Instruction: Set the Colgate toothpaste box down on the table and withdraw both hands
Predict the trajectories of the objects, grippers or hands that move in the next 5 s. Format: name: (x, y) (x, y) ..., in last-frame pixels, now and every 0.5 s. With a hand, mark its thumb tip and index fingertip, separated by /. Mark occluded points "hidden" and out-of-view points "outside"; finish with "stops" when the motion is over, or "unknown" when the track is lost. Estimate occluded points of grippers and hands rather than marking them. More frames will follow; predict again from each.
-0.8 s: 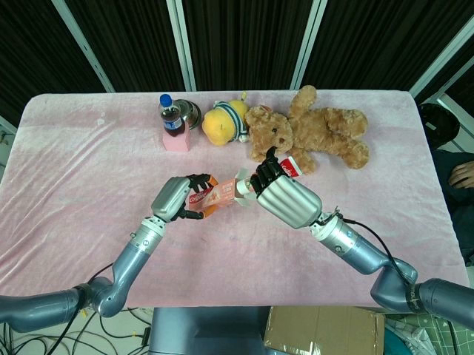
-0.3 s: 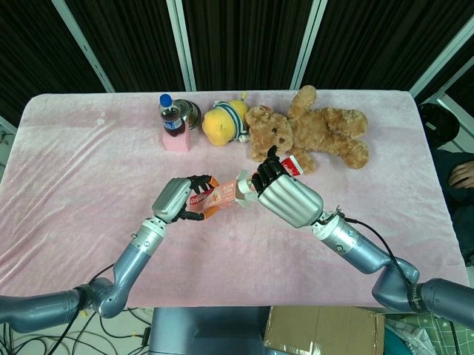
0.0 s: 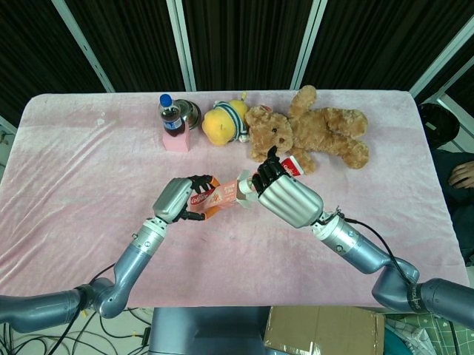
pink Colgate toothpaste box: (216, 196) (217, 196) (222, 198) (226, 199) (226, 197) (224, 191) (217, 184) (210, 183) (206, 183) (204, 184) (193, 189)
Colgate toothpaste tube: (271, 175) (272, 175) (269, 178) (266, 181) (257, 180) (238, 183) (222, 181) (213, 181) hidden hidden hidden
left robot hand: (219, 207)/(219, 185) (220, 207)/(220, 186) (225, 209)/(225, 187) (229, 210)/(229, 188) (233, 207)/(231, 184) (231, 200)/(226, 177) (221, 195)/(216, 172) (211, 195)/(207, 171) (210, 195)/(203, 172) (209, 196)/(204, 172) (198, 200)/(196, 177)
right robot hand: (266, 185)/(255, 180) (267, 184)/(256, 180) (264, 188)/(253, 183) (261, 191)/(250, 186) (255, 193)/(238, 177) (252, 191)/(226, 170) (261, 179)/(236, 150) (271, 174)/(246, 140) (270, 177)/(245, 141) (272, 177)/(247, 141) (280, 178)/(256, 141)

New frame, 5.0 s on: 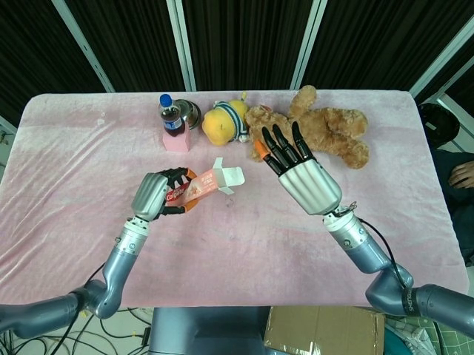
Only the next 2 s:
pink Colgate toothpaste box: (193, 189) (177, 205) (173, 212) stops
left robot hand: (198, 200)/(196, 177) (175, 216)/(177, 193) (167, 221)/(174, 183) (133, 242)/(138, 197) (107, 258)/(109, 209)
right robot hand: (280, 178)/(256, 141) (285, 182)/(263, 142) (295, 183)/(276, 143) (346, 221)/(339, 177) (387, 251)/(390, 203)

